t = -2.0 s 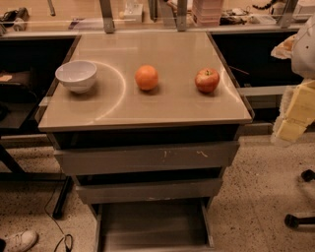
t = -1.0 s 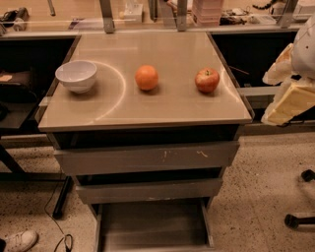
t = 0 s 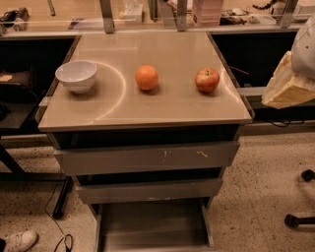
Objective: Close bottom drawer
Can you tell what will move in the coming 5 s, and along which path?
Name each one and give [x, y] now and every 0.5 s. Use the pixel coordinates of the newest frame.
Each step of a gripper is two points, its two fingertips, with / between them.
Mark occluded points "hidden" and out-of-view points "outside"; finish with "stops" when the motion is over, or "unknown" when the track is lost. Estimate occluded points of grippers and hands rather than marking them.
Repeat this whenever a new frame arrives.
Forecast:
robot gripper with yellow fingers: [264, 102]/[265, 97] [266, 129]/[267, 122] [251, 177]/[253, 170] [236, 216]/[238, 208] [230, 229]/[233, 221] [224, 242]/[227, 235] [215, 247]/[218, 239] [210, 249]/[213, 242] [206, 250]/[208, 246] [200, 250]/[202, 249] [197, 250]/[199, 250]

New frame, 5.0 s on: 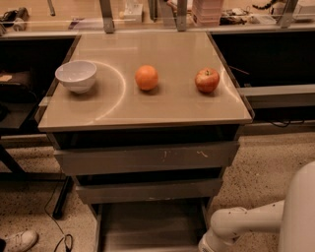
grey drawer: [154, 226] [154, 226] [154, 226] [154, 226] [154, 224] [154, 223] [154, 222] [153, 219] [153, 216] [153, 214] [153, 210]
robot gripper with yellow fingers: [197, 250]/[199, 250] [195, 250]/[197, 250] [192, 250]/[194, 250] [187, 250]/[189, 250] [182, 250]/[184, 250] [180, 250]/[182, 250] [177, 250]/[179, 248] [177, 250]/[178, 245] [178, 248]/[177, 243] [177, 247]/[177, 241] [178, 241]/[176, 236]

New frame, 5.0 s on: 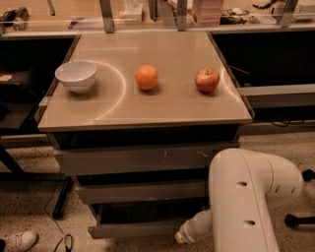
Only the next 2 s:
grey drawer: [153, 210] [152, 206] [152, 203] [152, 201] [152, 199]
robot gripper with yellow fingers: [178, 241]/[176, 236] [181, 230]/[180, 222] [183, 227]/[183, 219] [186, 227]/[185, 220] [188, 228]/[187, 221]

